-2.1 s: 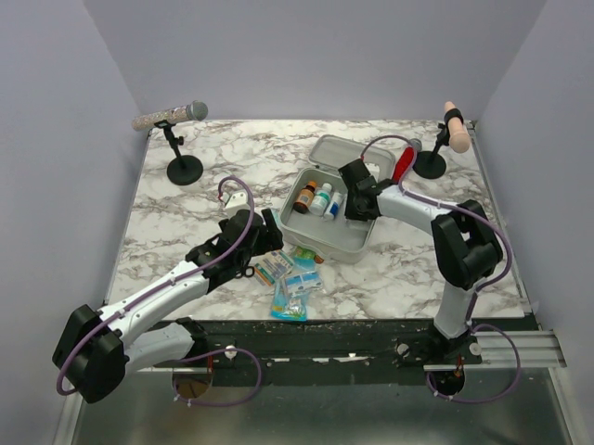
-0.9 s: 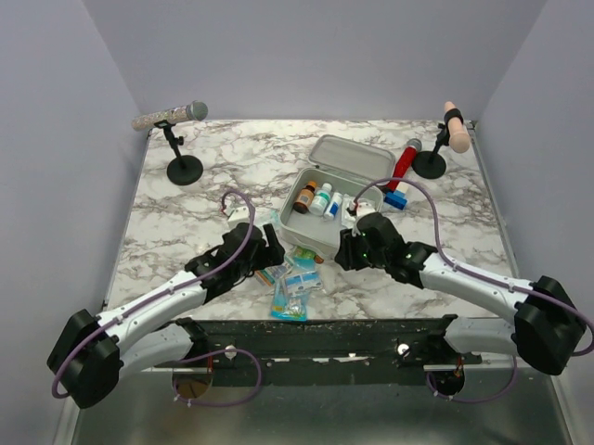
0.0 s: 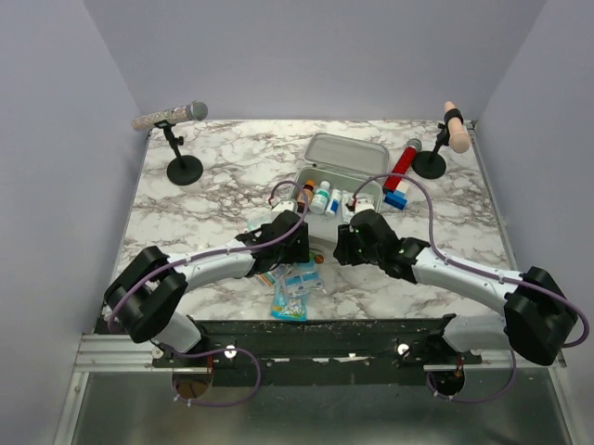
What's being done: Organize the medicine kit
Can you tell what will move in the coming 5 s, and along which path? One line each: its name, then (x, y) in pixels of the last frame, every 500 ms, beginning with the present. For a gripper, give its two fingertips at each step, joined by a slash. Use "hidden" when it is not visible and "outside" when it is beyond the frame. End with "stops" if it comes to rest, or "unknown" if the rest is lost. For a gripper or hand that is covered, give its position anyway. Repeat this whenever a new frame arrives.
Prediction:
small green box: (303, 253) hidden hidden hidden (313, 228) (328, 230) (328, 234) (328, 230) (344, 203) (347, 196) (344, 197)
robot's left gripper: (284, 252)/(308, 252) (289, 251)/(312, 254) (295, 254)/(311, 258) (289, 250)/(306, 254) (303, 216)/(321, 219) (312, 224)/(326, 237) (320, 226)/(332, 241) (322, 227)/(334, 242) (272, 211)/(303, 221) (244, 228)/(275, 226) (241, 233)/(273, 231)
robot's right gripper: (335, 253)/(345, 250) (341, 260)/(351, 258) (343, 262)/(353, 260) (344, 262)/(355, 260) (359, 232)/(371, 231) (352, 217)/(371, 220) (330, 225)/(341, 225) (330, 233)/(334, 233) (349, 202)/(351, 203) (353, 189)/(355, 190) (345, 195)/(348, 196)

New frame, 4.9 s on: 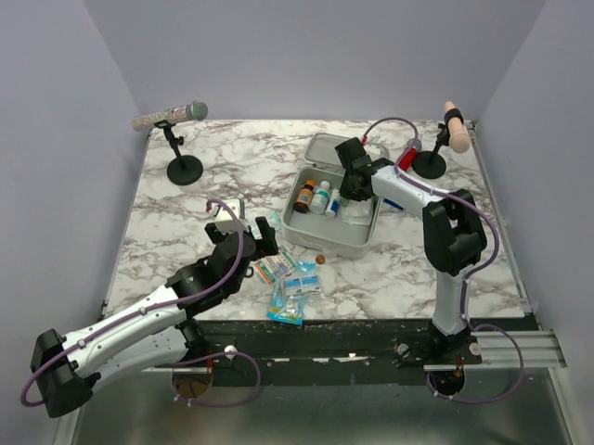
robot's left gripper: (241, 231)/(272, 229) (242, 234)/(273, 231) (245, 234)/(275, 231) (247, 240)/(276, 234) (240, 251)/(267, 243) (240, 252)/(267, 244) (240, 252)/(267, 244) (242, 252)/(270, 244) (243, 248)/(272, 241) stops
robot's right gripper: (348, 196)/(350, 197) (335, 192)/(350, 197) (334, 211)/(349, 210) (322, 271)/(336, 269) (316, 260)/(333, 261) (317, 258)/(329, 259) (324, 261)/(331, 262) (334, 241)/(341, 241) (350, 209)/(356, 210) (341, 198)/(347, 198) (341, 208)/(351, 209)

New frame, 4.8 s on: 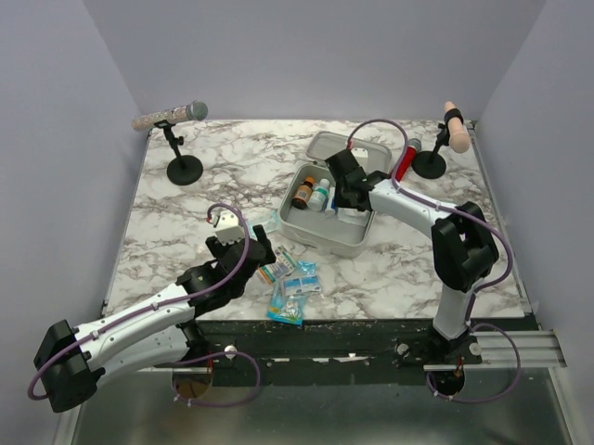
large blue cotton swab bag: (292, 293) (292, 293) (292, 293) (292, 293) (292, 293) (292, 293) (292, 293) (292, 293) (291, 293) (290, 280) (292, 250)
small blue wipes packet: (302, 285) (302, 285) (302, 285) (302, 285) (302, 285) (302, 285) (302, 285) (302, 285) (303, 284) (312, 279) (323, 276)
robot's left gripper: (239, 248)/(268, 241) (236, 247)/(265, 239) (233, 242)/(259, 232) (261, 254)/(285, 249) (261, 262)/(285, 258) (271, 260)/(274, 260) (262, 261)/(285, 258) (261, 294)/(277, 292) (284, 297)/(285, 296) (279, 282)/(279, 282) (277, 259)/(277, 259)
robot's right gripper: (341, 201)/(348, 202) (335, 190)/(357, 193) (342, 225)/(360, 224) (337, 257)/(351, 254) (335, 258)/(349, 254) (337, 258)/(351, 254) (336, 259)/(350, 255) (335, 262)/(349, 258) (335, 263)/(349, 259) (333, 258)/(347, 254) (325, 240)/(343, 236)

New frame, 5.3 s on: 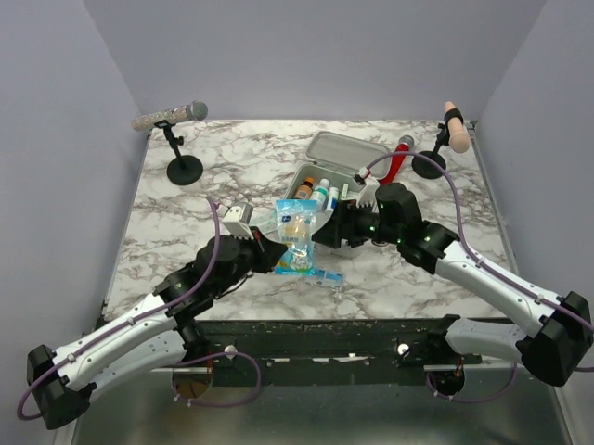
large blue cotton swab bag: (295, 237) (303, 229) (317, 175) (326, 202) (322, 216) (319, 220) (321, 222) (322, 224) stops
robot's left gripper: (286, 246)/(286, 246) (294, 239)/(294, 239) (259, 233)/(280, 231) (241, 238)/(263, 235) (240, 241)/(262, 238) (242, 243)/(265, 240) (243, 244)/(266, 241) (244, 244)/(267, 242) (246, 248)/(271, 244) (243, 253)/(268, 248) (237, 254)/(257, 246)
robot's right gripper: (313, 237)/(329, 233) (310, 234)/(314, 233) (327, 182)/(327, 182) (334, 197)/(334, 197) (329, 219)/(329, 219) (322, 222)/(323, 220) (325, 199)/(332, 193) (331, 216)/(331, 216) (326, 234)/(326, 234) (331, 209)/(334, 207) (337, 225)/(342, 223)

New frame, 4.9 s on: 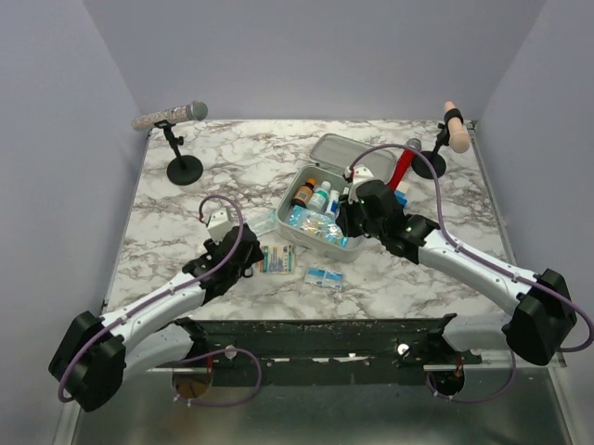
multicolored bandage packet: (278, 259) (278, 259) (278, 259) (278, 258) (269, 261) (270, 262) (271, 261) (274, 260) (268, 252) (260, 229) (286, 214)
robot's left gripper: (237, 255)/(258, 246) (250, 244)/(267, 238) (254, 249)/(261, 247) (256, 244)/(256, 244) (259, 211)/(259, 211) (237, 259)/(264, 252) (241, 258)/(258, 254) (254, 255)/(255, 255) (254, 247)/(254, 247) (251, 211)/(251, 211) (296, 189)/(296, 189)
robot's right gripper: (337, 220)/(342, 218) (339, 228)/(344, 226) (342, 234)/(346, 232) (343, 235)/(347, 233) (343, 221)/(348, 219) (333, 234)/(339, 231) (334, 245)/(339, 242) (335, 246)/(340, 243) (335, 246)/(340, 243) (338, 239)/(343, 236) (346, 232)/(352, 229)

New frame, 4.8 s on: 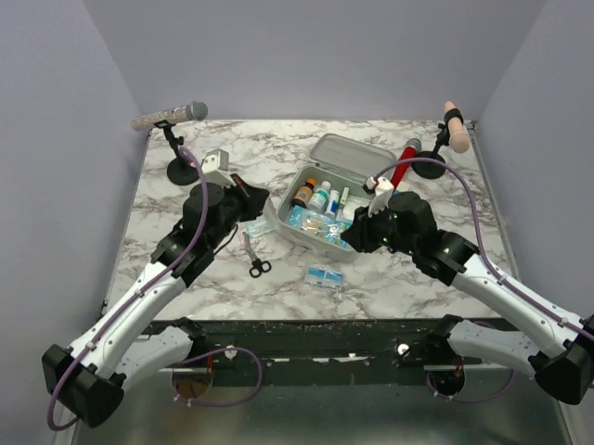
multicolored bandage packet: (269, 212) (312, 216) (325, 223) (320, 222) (317, 221) stops
small blue wipes packet: (324, 278) (324, 278) (324, 278) (324, 278) (324, 278) (324, 278) (324, 278) (325, 278) (315, 275) (301, 251) (319, 226)
robot's left gripper: (268, 191)/(268, 191) (330, 189)/(330, 189) (333, 219)/(333, 219) (304, 211)/(304, 211) (290, 189)/(306, 192) (281, 239)/(308, 243) (279, 268)/(307, 271) (299, 270)/(315, 272) (301, 276)/(301, 276) (297, 237)/(297, 237) (322, 199)/(322, 199)
robot's right gripper: (341, 235)/(347, 232) (351, 234)/(356, 231) (351, 239)/(357, 236) (351, 241)/(356, 239) (351, 242)/(356, 239) (348, 262)/(353, 258) (343, 273)/(350, 271) (344, 273)/(350, 270) (347, 272)/(354, 269) (349, 254)/(356, 251) (354, 252)/(361, 249)

